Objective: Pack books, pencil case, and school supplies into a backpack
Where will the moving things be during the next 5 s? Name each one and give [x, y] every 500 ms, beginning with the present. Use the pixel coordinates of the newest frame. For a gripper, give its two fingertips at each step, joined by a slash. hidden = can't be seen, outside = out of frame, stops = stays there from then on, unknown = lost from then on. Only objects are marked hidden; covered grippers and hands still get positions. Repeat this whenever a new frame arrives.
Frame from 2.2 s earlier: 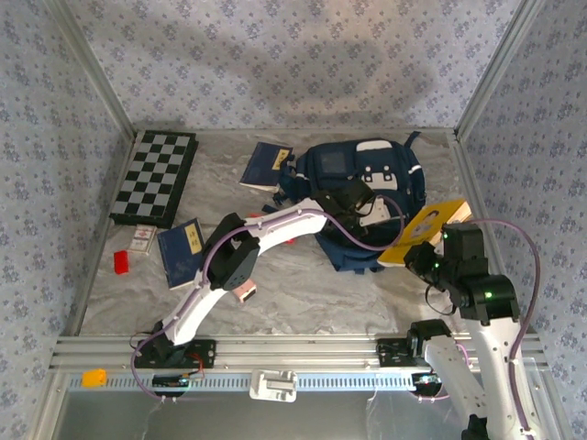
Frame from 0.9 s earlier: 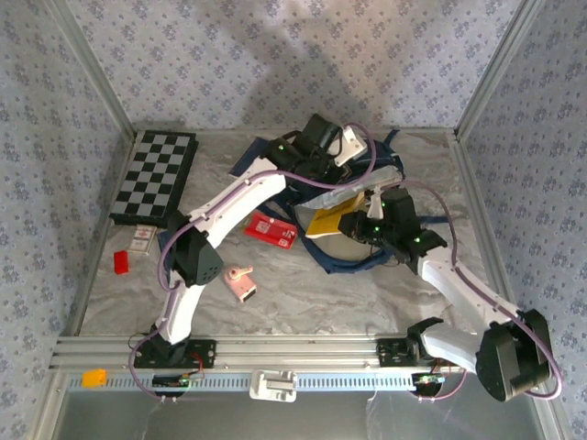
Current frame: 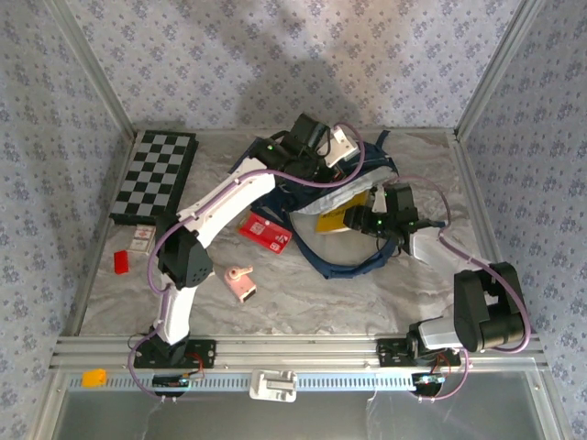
left gripper: [341, 180]/[339, 181] [342, 180]/[340, 182] [343, 180]/[340, 184] [336, 185]/[328, 197] [276, 215]/[269, 227] [216, 245]/[210, 256] [180, 265]/[172, 279] [184, 266]/[174, 283] stops
right gripper: [343, 216]/[346, 222] [347, 220]/[349, 231] [348, 225]/[350, 240] [332, 230]/[336, 245] [281, 233]/[285, 248] [230, 236]/[234, 251] [198, 239]/[202, 254] stops

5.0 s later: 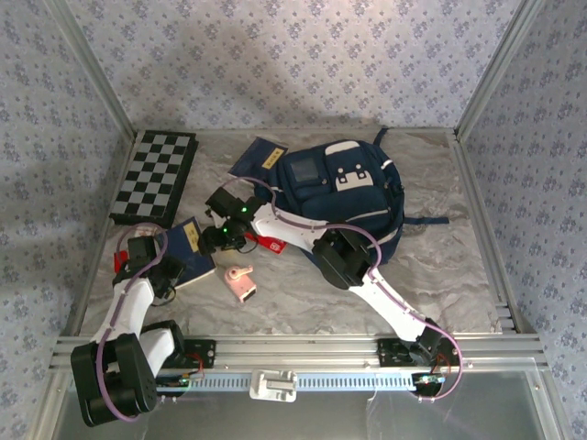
navy book with yellow label: [185, 251] [187, 250] [187, 249] [187, 248] [187, 248] [196, 228] [215, 196] [231, 185] [247, 175] [264, 170] [283, 170]
left gripper: [183, 268]/[175, 284] [187, 266]/[179, 283] [188, 266]/[180, 283] [189, 265]/[181, 282] [192, 263]/[183, 281] [194, 246]/[183, 269] [201, 215]/[189, 243] [221, 198]/[212, 217] [241, 182]/[236, 191] [260, 175]/[256, 180] [278, 174]/[274, 179]
right gripper: [198, 240]/[204, 256] [194, 243]/[200, 258] [194, 243]/[201, 257] [195, 239]/[202, 254] [201, 238]/[206, 252] [209, 221]/[214, 230] [224, 195]/[229, 199] [245, 191]/[251, 197] [266, 188]/[274, 195] [282, 186]/[291, 196] [296, 187]/[306, 198]

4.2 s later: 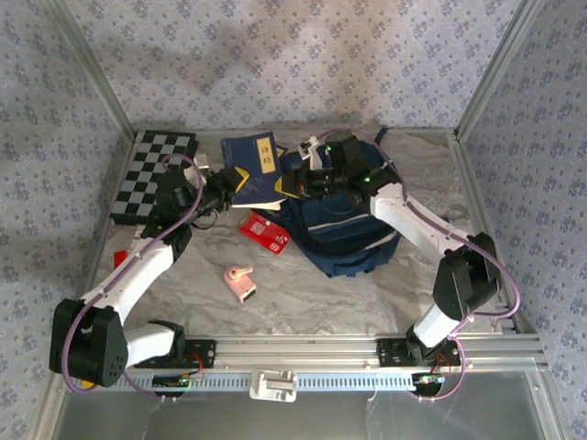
navy book with yellow label: [253, 170] [272, 170] [291, 170] [334, 180] [393, 196] [424, 222] [424, 232] [402, 240] [355, 223] [347, 203] [344, 205]
left gripper: [249, 175]/[245, 181] [267, 175]/[263, 180] [285, 174]/[282, 179] [311, 193]/[305, 200] [341, 224]/[333, 237] [379, 248]/[370, 259] [381, 241]/[378, 244] [377, 203]/[375, 204] [373, 193]/[371, 195] stops
right gripper: [274, 186]/[283, 194] [288, 186]/[297, 197] [301, 187]/[312, 199] [335, 200]/[345, 211] [383, 223]/[388, 228] [407, 249]/[410, 254] [409, 259]/[412, 263] [394, 265]/[398, 269] [356, 238]/[360, 241] [360, 216]/[362, 221] [352, 228]/[355, 239]

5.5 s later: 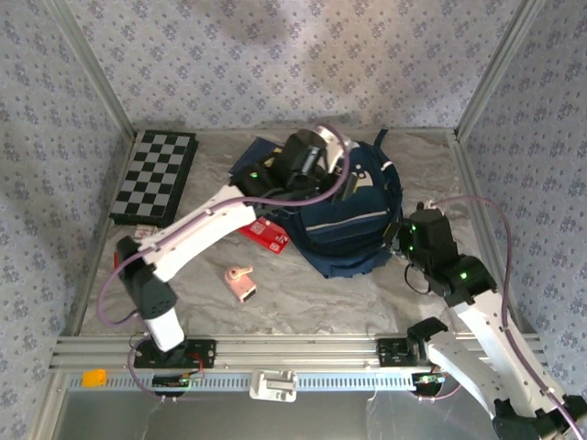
navy backpack: [337, 201] [337, 201] [337, 201] [346, 201] [359, 201] [371, 201] stops
navy book with yellow label: [259, 163] [259, 163] [259, 163] [260, 161] [261, 159] [262, 157] [258, 168] [252, 183] [249, 189] stops
left gripper: [360, 179]/[347, 200] [300, 177]/[292, 193] [239, 175]/[238, 186] [235, 171]/[234, 181] [243, 168]/[242, 177] [252, 164]/[250, 173] [250, 176]/[244, 187] [244, 193]/[235, 206] [240, 200]/[230, 214] stops
right gripper: [389, 225]/[383, 242] [325, 211]/[323, 226] [261, 197]/[263, 210] [261, 191]/[263, 203] [276, 187]/[277, 198] [291, 183]/[292, 193] [281, 184]/[283, 194] [266, 185]/[269, 196] [258, 186]/[261, 197] [255, 186]/[258, 197] [255, 183]/[259, 193]

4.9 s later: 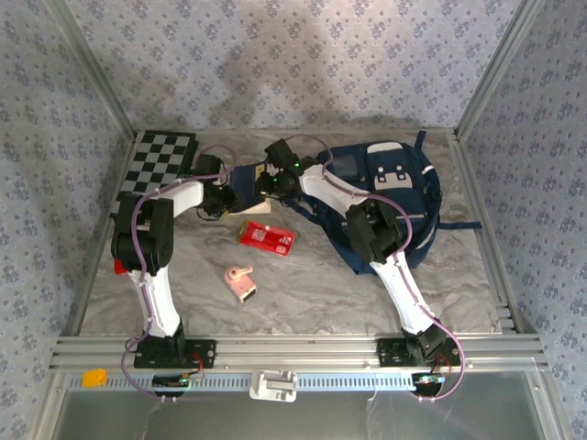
navy book with yellow label: [247, 189] [245, 187] [259, 163] [300, 174] [313, 184] [315, 187] [317, 180] [326, 179] [329, 183] [370, 200] [413, 224]
left gripper: [238, 201]/[228, 214] [238, 201]/[228, 214] [233, 168]/[234, 181] [255, 175]/[248, 189] [282, 178]/[270, 195] [303, 179]/[294, 191] [307, 178]/[303, 183] [315, 177]/[312, 181] [319, 182]/[314, 187] [336, 205]/[329, 218] [364, 234]/[355, 244]
right gripper: [255, 183]/[259, 193] [257, 180]/[260, 190] [267, 168]/[271, 173] [305, 184]/[310, 189] [321, 195]/[326, 199] [331, 201]/[335, 204] [337, 200]/[349, 211] [338, 193]/[354, 210] [340, 200]/[348, 208] [373, 218]/[378, 222] [405, 241]/[409, 245]

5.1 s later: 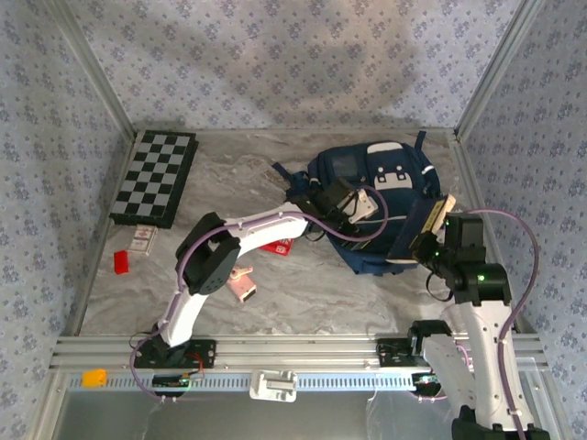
navy backpack: [374, 201] [374, 201] [356, 196] [344, 194] [341, 196] [341, 196] [341, 196] [340, 196] [339, 193] stops
navy book with yellow label: [421, 229] [427, 234] [418, 231] [398, 229] [368, 224] [351, 212] [334, 201] [334, 199] hidden hidden hidden
left gripper: [371, 239]/[360, 248] [382, 240]/[379, 243] [364, 205]/[362, 207] [353, 181]/[351, 183] [352, 176]/[350, 178] [352, 176]/[350, 178] [352, 176]/[350, 178] [349, 173]/[346, 177] [320, 175]/[318, 186] [288, 181]/[277, 197] [282, 182]/[266, 199]
right gripper: [411, 246]/[415, 249] [415, 251]/[418, 255] [409, 250]/[414, 254] [395, 246]/[399, 250] [371, 239]/[376, 243] [358, 232]/[362, 239] [344, 225]/[348, 236] [349, 222]/[353, 235] [349, 232]/[353, 245] [328, 244]/[331, 256] [310, 250]/[312, 262]

